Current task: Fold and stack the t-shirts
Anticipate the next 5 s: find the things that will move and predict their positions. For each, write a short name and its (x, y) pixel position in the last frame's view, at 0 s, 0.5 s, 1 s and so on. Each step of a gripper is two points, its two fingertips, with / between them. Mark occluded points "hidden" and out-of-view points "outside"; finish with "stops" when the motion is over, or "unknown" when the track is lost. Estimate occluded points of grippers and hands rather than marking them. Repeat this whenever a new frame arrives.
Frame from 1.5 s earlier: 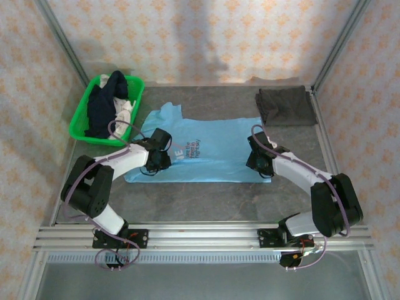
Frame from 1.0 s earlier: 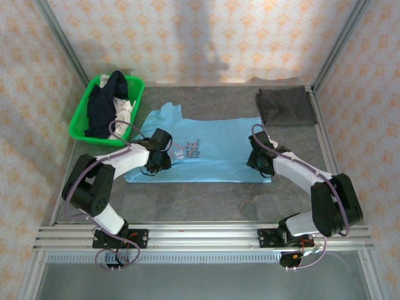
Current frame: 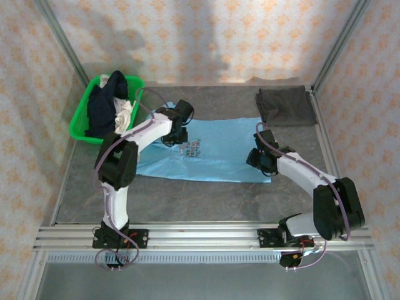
light blue t-shirt: (198, 148) (198, 148) (198, 148) (191, 152) (189, 154) (192, 155) (193, 155) (193, 155) (191, 155) stops
robot's left gripper: (174, 141)/(176, 141) (169, 135)/(183, 136) (153, 163)/(168, 160) (136, 178)/(152, 172) (156, 154)/(164, 152) (156, 144)/(170, 141) (135, 176)/(145, 173) (126, 177)/(140, 170) (123, 176)/(135, 170) (118, 182)/(128, 174) (134, 156)/(150, 148)
robot's right gripper: (252, 160)/(261, 164) (245, 144)/(255, 148) (235, 156)/(244, 159) (242, 158)/(251, 160) (244, 160)/(253, 163) (248, 163)/(256, 166) (244, 165)/(252, 167) (247, 163)/(255, 166) (235, 167)/(245, 170) (248, 177)/(257, 181) (249, 150)/(259, 155)

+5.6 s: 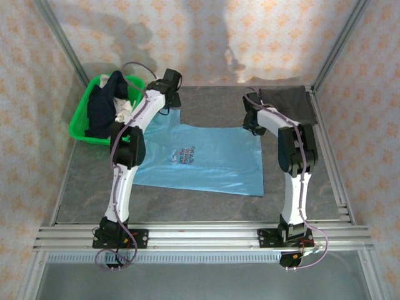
light blue t-shirt: (190, 157) (191, 156) (192, 156) (194, 164) (193, 167) (192, 167) (192, 168) (193, 169) (193, 170) (195, 169) (201, 168)
robot's left gripper: (158, 105)/(172, 102) (154, 116)/(160, 115) (156, 113)/(156, 113) (148, 144)/(148, 144) (146, 154)/(147, 154) (145, 157)/(145, 157) (139, 156)/(148, 154) (146, 161)/(148, 161) (137, 171)/(152, 168) (146, 160)/(153, 158) (157, 176)/(160, 176)
robot's right gripper: (251, 127)/(259, 130) (252, 126)/(259, 128) (257, 129)/(257, 129) (260, 146)/(260, 146) (259, 154)/(264, 156) (261, 151)/(267, 154) (254, 157)/(259, 159) (263, 160)/(268, 162) (239, 159)/(244, 161) (241, 160)/(246, 162) (250, 157)/(254, 159)

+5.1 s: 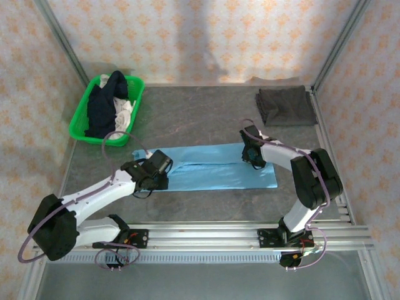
robot's left gripper: (158, 181)/(162, 181) (155, 167)/(162, 166) (167, 177)/(168, 177) (159, 178)/(173, 180) (166, 173)/(175, 174) (189, 181)/(196, 182) (163, 165)/(177, 164) (175, 173)/(175, 173) (185, 181)/(193, 182) (161, 177)/(175, 175) (153, 188)/(156, 187)
robot's right gripper: (251, 158)/(255, 159) (251, 157)/(255, 158) (251, 153)/(256, 155) (249, 153)/(254, 155) (249, 153)/(254, 155) (249, 152)/(254, 154) (250, 153)/(254, 154) (251, 150)/(256, 152) (250, 151)/(254, 153) (241, 153)/(247, 155) (247, 155)/(252, 157)

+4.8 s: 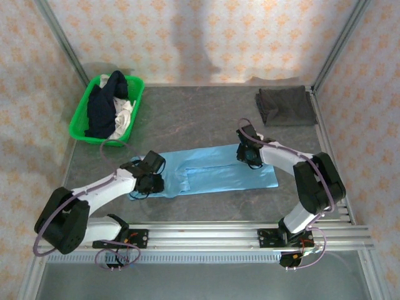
light blue t-shirt: (203, 171) (202, 170) (201, 168) (201, 167) (202, 166) (206, 161) (211, 156) (206, 155) (199, 153) (193, 152) (193, 152)
robot's left gripper: (154, 188)/(159, 187) (146, 191)/(152, 190) (143, 160)/(147, 158) (141, 149)/(144, 148) (155, 142)/(164, 141) (171, 150)/(175, 149) (193, 116)/(199, 116) (194, 117)/(203, 116) (200, 116)/(209, 115) (184, 117)/(199, 116) (155, 187)/(170, 186)
robot's right gripper: (243, 156)/(248, 157) (248, 155)/(253, 157) (249, 156)/(254, 158) (251, 156)/(255, 158) (249, 151)/(254, 154) (248, 160)/(254, 162) (236, 179)/(243, 181) (227, 184)/(234, 185) (190, 194)/(198, 194) (216, 195)/(227, 195) (215, 202)/(223, 202)

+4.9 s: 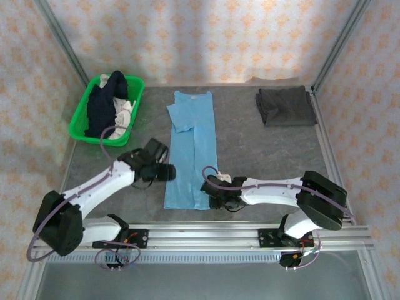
light blue t-shirt: (193, 152) (192, 152) (192, 152) (192, 152) (192, 152) (191, 151) (191, 151) (191, 150) (191, 143) (192, 135) (192, 127)
robot's left gripper: (157, 175)/(172, 174) (161, 202)/(174, 200) (162, 201)/(169, 200) (159, 204)/(166, 203) (173, 184)/(173, 184) (167, 183)/(167, 183) (161, 194)/(161, 194) (161, 193)/(161, 193) (164, 169)/(164, 169) (171, 139)/(171, 139) (172, 133)/(172, 133)
robot's right gripper: (214, 202)/(223, 202) (212, 203)/(218, 203) (211, 201)/(215, 201) (209, 198)/(213, 198) (209, 180)/(211, 180) (212, 200)/(222, 200) (213, 203)/(220, 203) (209, 205)/(213, 205) (206, 171)/(206, 171) (213, 141)/(213, 141) (212, 135)/(212, 135)

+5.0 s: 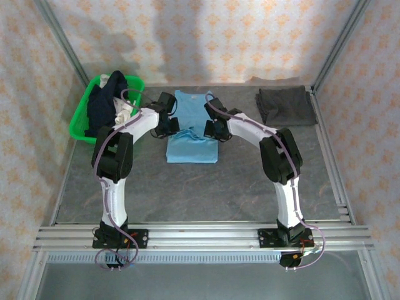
light blue t-shirt: (192, 127) (193, 125) (193, 125) (193, 125) (192, 126) (192, 127) (192, 130) (192, 130) (192, 131) (191, 137) (192, 145)
robot's left gripper: (172, 133)/(172, 133) (170, 133)/(174, 132) (161, 129)/(169, 128) (167, 152)/(174, 151) (169, 157)/(172, 157) (168, 157)/(171, 157) (163, 160)/(171, 159) (163, 163)/(170, 162) (172, 162)/(172, 162) (169, 169)/(169, 169) (163, 152)/(163, 152)
robot's right gripper: (212, 135)/(212, 135) (212, 126)/(217, 126) (210, 135)/(216, 137) (199, 120)/(203, 121) (205, 144)/(213, 144) (216, 156)/(220, 156) (215, 158)/(223, 159) (213, 164)/(220, 165) (213, 163)/(213, 163) (221, 169)/(221, 169) (218, 145)/(218, 145)

